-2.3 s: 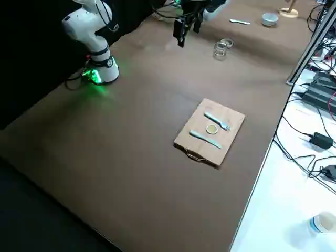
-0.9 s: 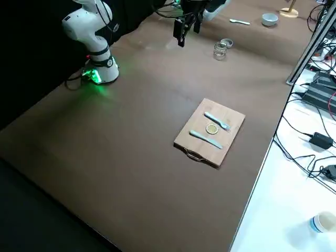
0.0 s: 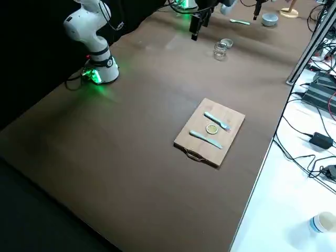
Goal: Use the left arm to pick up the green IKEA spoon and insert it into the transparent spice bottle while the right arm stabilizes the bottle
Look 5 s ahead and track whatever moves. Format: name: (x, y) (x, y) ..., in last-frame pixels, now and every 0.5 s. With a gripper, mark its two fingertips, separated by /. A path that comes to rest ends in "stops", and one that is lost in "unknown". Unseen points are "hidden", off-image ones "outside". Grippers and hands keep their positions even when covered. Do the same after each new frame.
light green spoon: (239, 22) hidden hidden hidden hidden hidden hidden (257, 12) (258, 11) stops
left gripper: (194, 40)/(205, 27) (206, 44)/(211, 31) (218, 49)/(217, 36) (219, 48)/(214, 33) (219, 47)/(212, 31) (220, 47)/(209, 32) (220, 47)/(206, 36) (220, 48)/(204, 40) (222, 48)/(205, 42) (225, 49)/(208, 43) (226, 50)/(210, 44)
right gripper: (255, 20)/(257, 15) (250, 23)/(253, 17) (245, 25)/(249, 18) (245, 25)/(248, 20) (245, 24)/(247, 21) (249, 22)/(251, 19) (255, 18)/(257, 16) (262, 15)/(263, 13) (265, 13)/(266, 11) stops

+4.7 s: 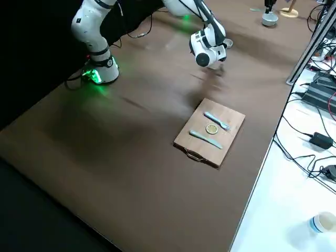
light green spoon: (260, 11) (261, 10) (261, 10) (258, 10) (252, 10) (246, 10) (240, 14) (234, 18) (227, 23) (225, 27) (224, 30)
left gripper: (226, 49)/(209, 44) (226, 50)/(210, 45) (227, 51)/(211, 46) (227, 51)/(212, 46) (226, 51)/(214, 47) stops
right gripper: (267, 13)/(268, 11) (267, 12)/(268, 10) (267, 11)/(269, 9) (263, 9)/(265, 7) (256, 6)/(257, 5) (248, 3)/(250, 3) (241, 6)/(243, 7) (234, 11)/(237, 13) (227, 16)/(230, 19) (225, 19)/(228, 22) (224, 22)/(226, 25)

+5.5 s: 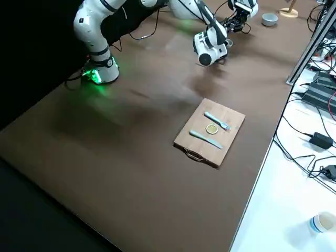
light green spoon: (222, 35) hidden hidden hidden hidden hidden hidden hidden hidden (222, 45) (222, 45)
left gripper: (225, 50)/(215, 47) (225, 50)/(215, 47) (225, 53)/(213, 49) (224, 57)/(209, 50) (224, 60)/(206, 52) (228, 70)/(212, 55) (231, 81)/(220, 63) (222, 73)/(218, 56) (209, 59)/(214, 44) (196, 46)/(208, 33) (183, 47)/(197, 34)
right gripper: (222, 26)/(225, 29) (224, 24)/(235, 31) (234, 18)/(246, 25) (246, 9)/(258, 16) (258, 1)/(269, 8) outside outside outside outside outside outside

